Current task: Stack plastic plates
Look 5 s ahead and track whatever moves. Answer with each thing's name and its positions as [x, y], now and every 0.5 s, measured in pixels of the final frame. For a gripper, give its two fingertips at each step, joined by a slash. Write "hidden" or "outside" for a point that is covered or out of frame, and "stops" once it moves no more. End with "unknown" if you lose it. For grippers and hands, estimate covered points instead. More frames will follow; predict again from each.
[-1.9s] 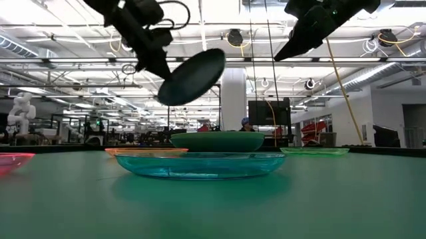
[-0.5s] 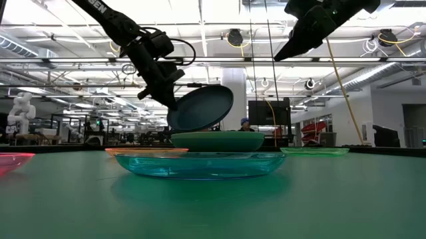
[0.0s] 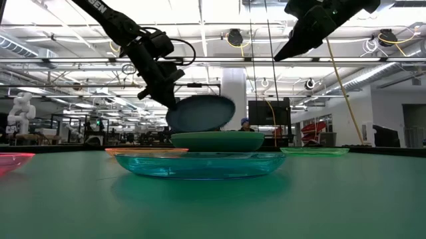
dark blue plate: [200, 114] [198, 120] [208, 131] [210, 133] stops
robot's left gripper: [175, 109]/[177, 109] [175, 109]/[177, 109] [176, 109]/[180, 107] [195, 96]/[198, 94] [180, 25]/[181, 21] [145, 0]/outside [136, 19]/[137, 15] [128, 36]/[130, 34] [125, 39]/[128, 38] stops
robot's right gripper: [274, 59]/[274, 59] [274, 59]/[274, 59] [274, 59]/[274, 59] [273, 68]/[273, 68] [294, 111]/[295, 112] [278, 98]/[278, 98] [296, 120]/[297, 120] [296, 137]/[301, 136] [291, 150]/[296, 147] [294, 155]/[297, 153] [298, 154]/[298, 153]

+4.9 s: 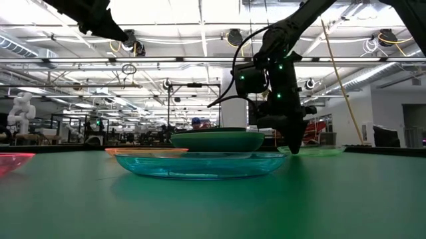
translucent light green plate: [311, 151] [313, 133] [303, 114] [253, 95] [212, 84] [208, 101] [208, 111] [208, 116] [207, 123] hidden hidden
robot's right gripper: [296, 154]/[296, 154] [316, 140]/[316, 140] [293, 109]/[293, 109] [233, 81]/[233, 81] [211, 70]/[211, 70] [204, 92]/[204, 92] [218, 104]/[218, 104] [217, 111]/[217, 111] [216, 111]/[216, 110] [220, 109]/[221, 107] [243, 103]/[243, 102]

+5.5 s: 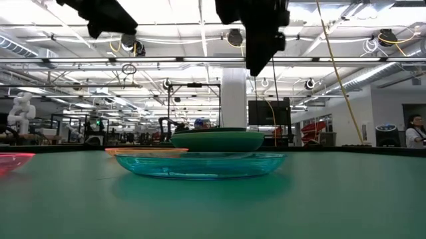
translucent teal plate: [200, 165] [200, 165] [200, 165] [195, 166] [190, 165] [204, 152] [226, 132] [223, 120] [219, 109] [216, 102] [214, 125]
robot's left gripper: [136, 33]/[137, 27] [122, 5]/outside outside [110, 2]/outside [110, 2]/outside [110, 2]/outside [126, 14]/[125, 12] [122, 27]/[125, 28] [115, 17]/[118, 18] [116, 14]/[120, 16] [116, 18]/[120, 20]
robot's right gripper: [251, 71]/[254, 77] [233, 47]/[247, 60] [270, 114]/[288, 118] [261, 167]/[280, 166] [253, 164]/[266, 164] [250, 160]/[251, 160] [258, 96]/[258, 96] [257, 57]/[257, 57] [254, 74]/[254, 74] [230, 103]/[230, 103] [228, 123]/[228, 123]

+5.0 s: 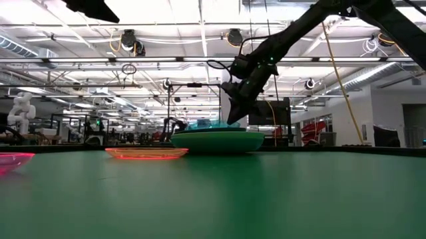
robot's left gripper: [116, 18]/[120, 20] [115, 19]/[120, 22] [115, 19]/[120, 22] [127, 15]/[130, 14] [171, 25]/[175, 23] [202, 63]/[206, 61] [209, 116]/[213, 117] [209, 130]/[209, 130] [205, 136]/[205, 136] [202, 139]/[202, 139] [198, 138]/[199, 138]
robot's right gripper: [228, 123]/[228, 123] [226, 122]/[228, 123] [226, 119]/[231, 122] [233, 101]/[235, 104] [246, 69]/[246, 69] [254, 47]/[253, 48] [257, 53]/[255, 54] stops

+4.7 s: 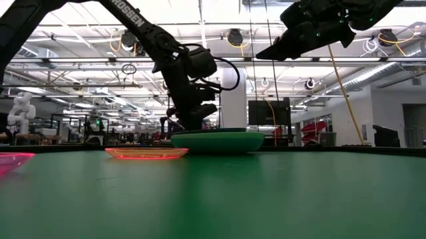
robot's left gripper: [201, 140]/[201, 140] [193, 124]/[193, 125] [139, 113]/[139, 113] [64, 107]/[64, 107] [24, 119]/[23, 119] [33, 133]/[6, 133] [30, 154]/outside [25, 169]/outside [27, 169]/outside [18, 168]/outside [6, 167]/[4, 167]

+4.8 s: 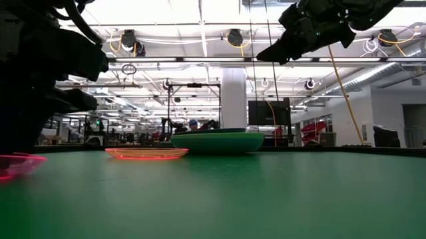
translucent pink plate: [17, 166] [21, 157] [49, 142] [154, 112] [184, 96] [197, 101] [198, 116] [201, 116] [201, 120] [196, 130] [196, 131]
robot's left gripper: [12, 169]/outside [17, 153]/[17, 153] [72, 124]/[72, 124] [146, 96]/[146, 96] [171, 95]/[171, 95] [183, 89]/[183, 89] [178, 109]/[178, 109] [181, 109]/[181, 108] [181, 108]/[183, 108] [180, 109]/[183, 108] [160, 116]/[158, 116]
robot's right gripper: [257, 55]/[256, 57] [257, 55]/[256, 57] [257, 55]/[256, 57] [258, 57]/[257, 59] [260, 65]/[259, 66] [260, 67]/[259, 68] [262, 70]/[261, 71] stops

